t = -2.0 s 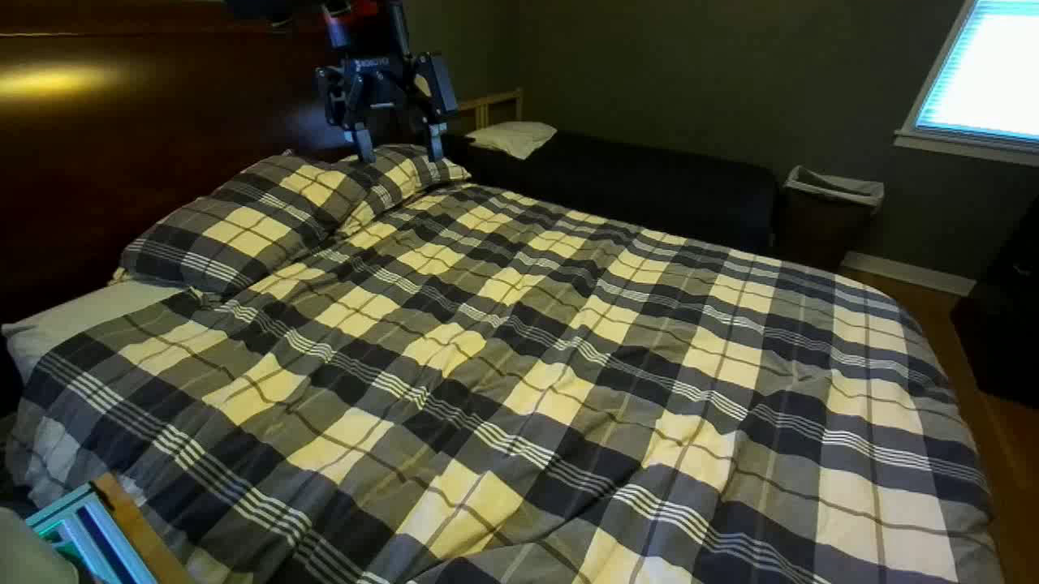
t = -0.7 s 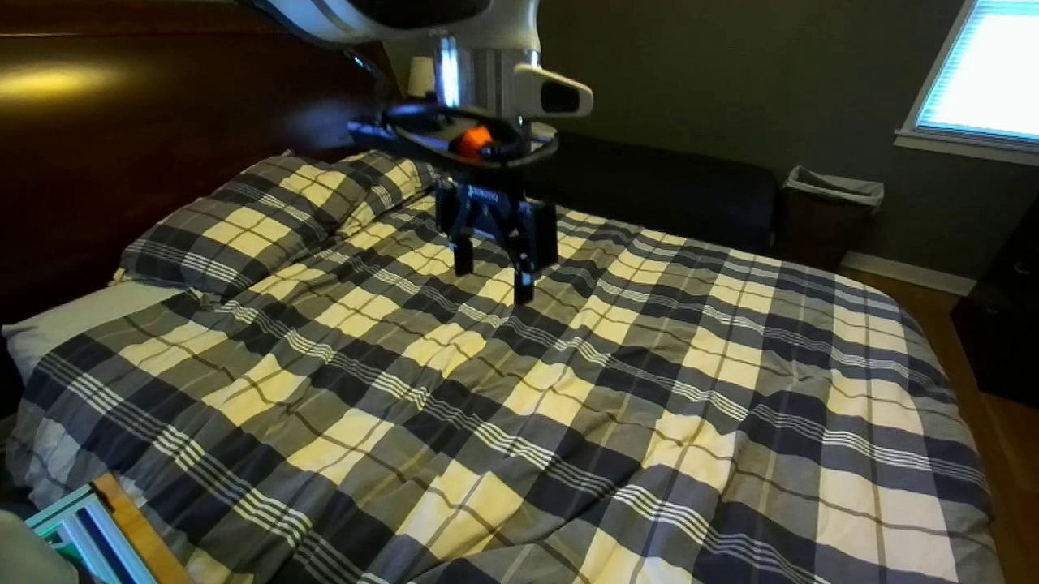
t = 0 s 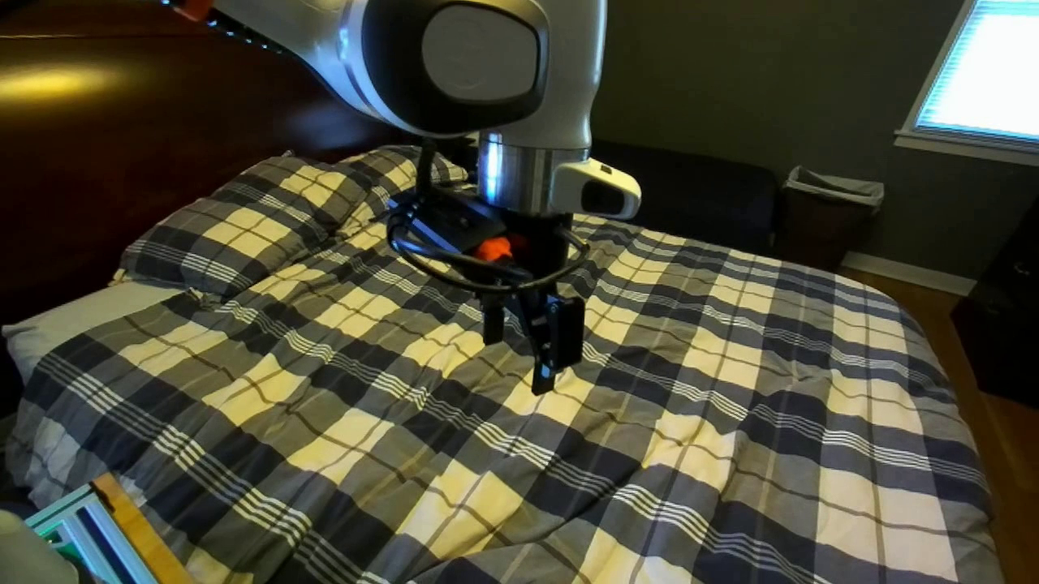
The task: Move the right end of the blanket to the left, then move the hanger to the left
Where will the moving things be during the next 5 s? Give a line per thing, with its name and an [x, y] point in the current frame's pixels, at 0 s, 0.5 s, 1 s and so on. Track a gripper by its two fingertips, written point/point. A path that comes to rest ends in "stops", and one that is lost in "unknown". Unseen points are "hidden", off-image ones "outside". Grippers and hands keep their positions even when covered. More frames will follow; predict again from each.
gripper: [544, 392]/[496, 347] [559, 436]/[514, 380] [583, 576]/[558, 481] outside/[596, 525] outside/[629, 543] outside outside outside outside outside outside

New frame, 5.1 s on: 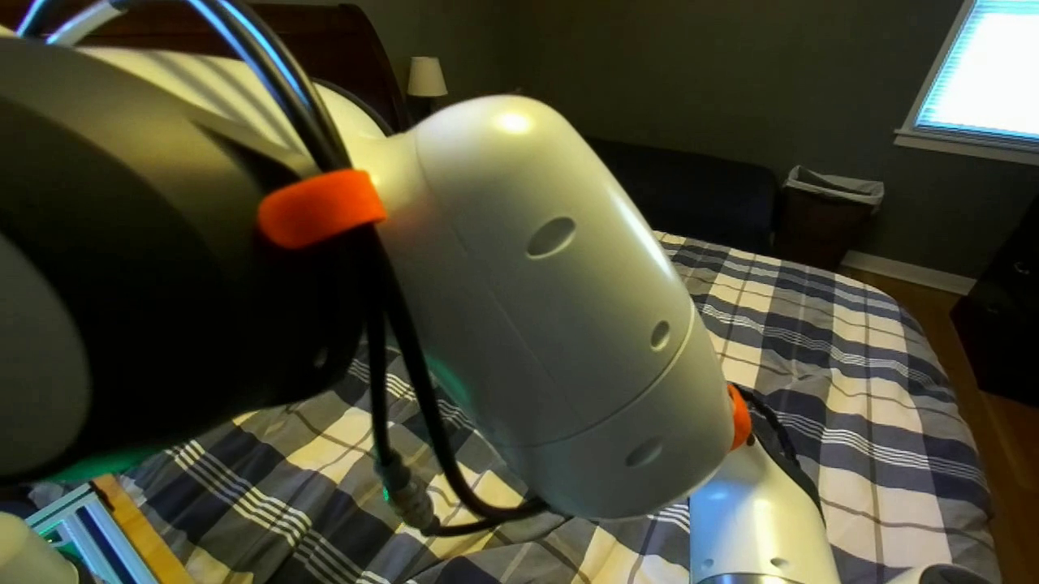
plaid blanket: [523, 406] [523, 406] [521, 406] [516, 404] [509, 401] [500, 399] stops
gripper: outside outside [694, 508]/[694, 507] [633, 417]/[633, 417] [584, 359]/[584, 359] [543, 326]/[543, 326] [512, 312]/[512, 312] [492, 311]/[483, 304] [532, 328]/[493, 297] [642, 400]/[590, 346] [672, 453]/[624, 394]

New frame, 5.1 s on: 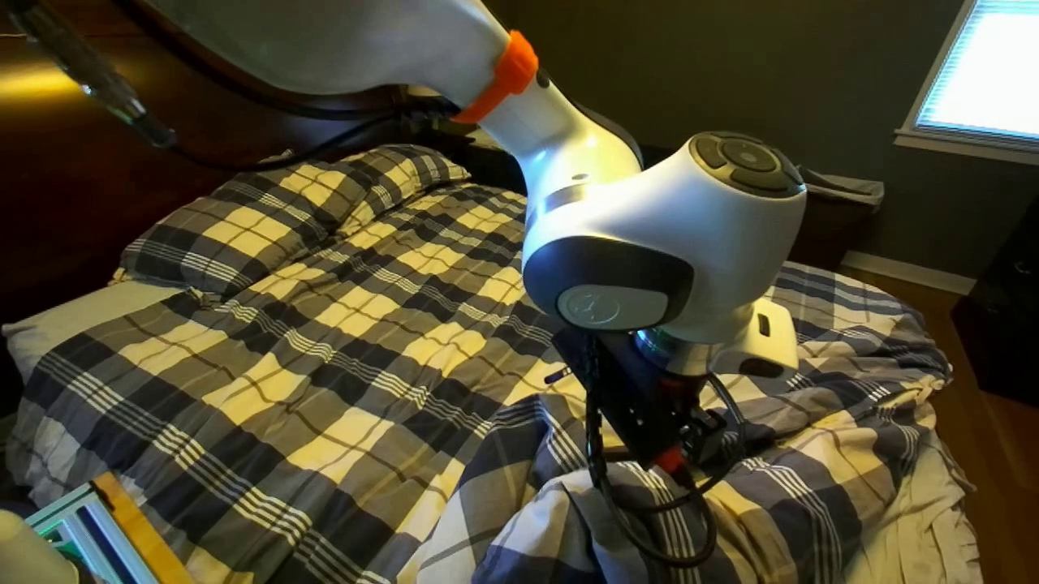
gripper: [673, 452]/[625, 393] [752, 512]/[710, 438] outside/[781, 516] outside/[802, 575] outside outside outside outside outside outside outside

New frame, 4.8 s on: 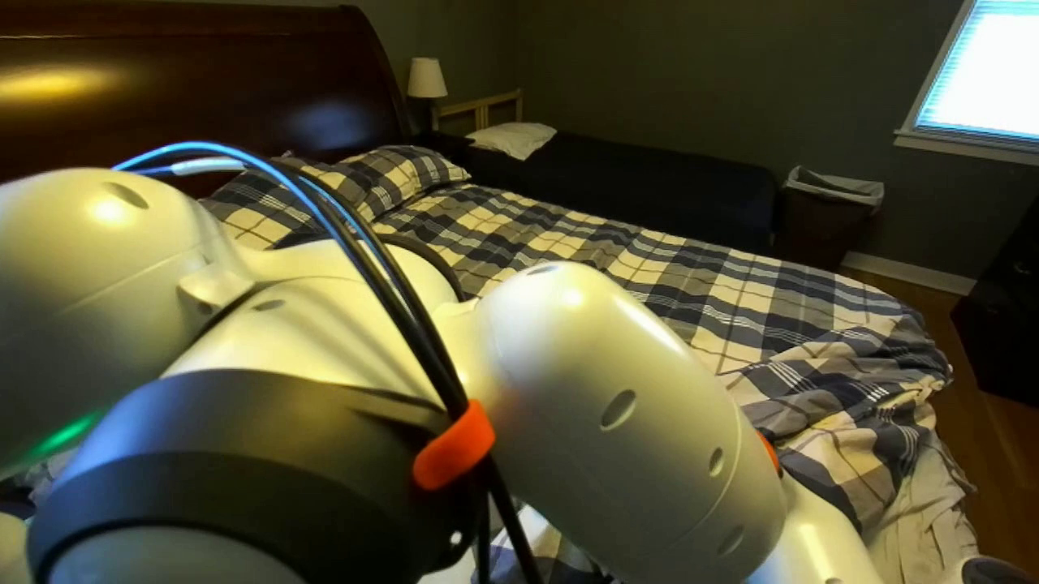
white plastic hanger: hidden hidden [909, 529] [828, 407] [730, 343] [651, 316] [595, 303] [563, 296] [538, 307] [514, 374] [510, 381]
gripper: outside outside [846, 492]/[839, 486] [763, 386]/[757, 382] [673, 332]/[668, 329] [607, 310]/[603, 308] [557, 297]/[553, 295] [531, 289]/[527, 287] [515, 286]/[511, 284] [517, 293]/[495, 281] [550, 293]/[506, 271]

